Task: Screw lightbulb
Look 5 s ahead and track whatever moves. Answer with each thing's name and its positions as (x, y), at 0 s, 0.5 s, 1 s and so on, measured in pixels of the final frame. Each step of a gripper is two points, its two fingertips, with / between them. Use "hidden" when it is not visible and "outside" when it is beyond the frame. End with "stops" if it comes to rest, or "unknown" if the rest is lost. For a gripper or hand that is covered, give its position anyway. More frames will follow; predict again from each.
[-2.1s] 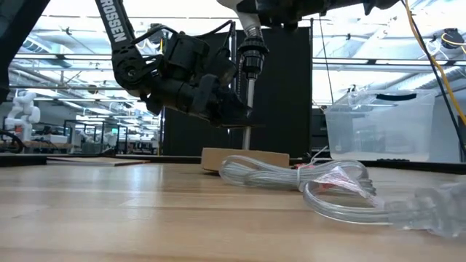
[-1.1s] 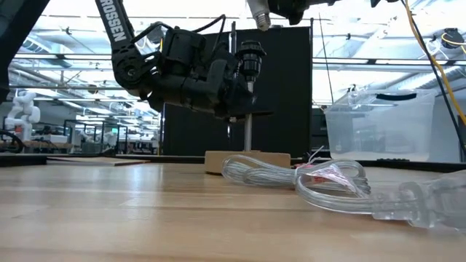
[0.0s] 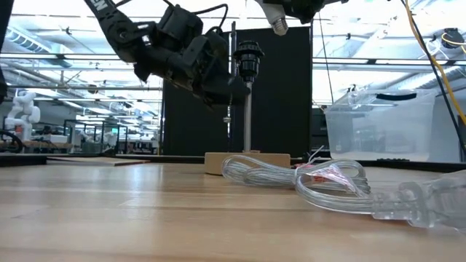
white light bulb: (268, 2) (283, 31) (297, 60) (326, 113) (352, 137) (362, 148) (354, 150) (352, 149) (349, 149) (346, 149) (342, 149)
robot's left gripper: (249, 99)/(248, 89) (219, 75)/(219, 67) (183, 75)/(185, 67) (183, 75)/(185, 67) (183, 74)/(185, 66) (184, 73)/(185, 65) (184, 73)/(185, 64) (184, 73)/(185, 64) (184, 72)/(185, 63) (184, 69)/(184, 60) (155, 53)/(155, 53)
robot's right gripper: outside/(263, 7) (271, 15)/(274, 21) (293, 63)/(299, 67) (324, 123)/(335, 124) (348, 148)/(364, 147) (357, 161)/(375, 162) (351, 163)/(368, 164) (348, 164)/(366, 165) (343, 160)/(367, 163) (331, 100)/(345, 109) (351, 53)/(351, 53)

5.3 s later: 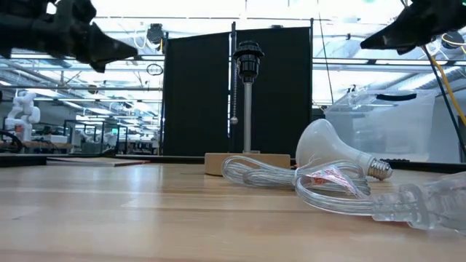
white light bulb: (339, 149) (340, 149) (341, 149) (345, 150) (350, 151) (349, 150) (345, 150) stops
robot's left gripper: (139, 49)/(139, 49) (128, 59)/(128, 59) (127, 61)/(127, 61) (126, 60)/(126, 60) (126, 61)/(126, 61) (124, 75)/(124, 75) (127, 78)/(127, 78) (127, 79)/(127, 79) (127, 79)/(127, 79) (127, 77)/(127, 77) (128, 71)/(128, 71)
robot's right gripper: (360, 46)/(360, 46) (375, 36)/(375, 36) (391, 33)/(391, 33) (392, 41)/(392, 41) (380, 47)/(380, 47) (371, 62)/(371, 62) (364, 74)/(364, 74) stops

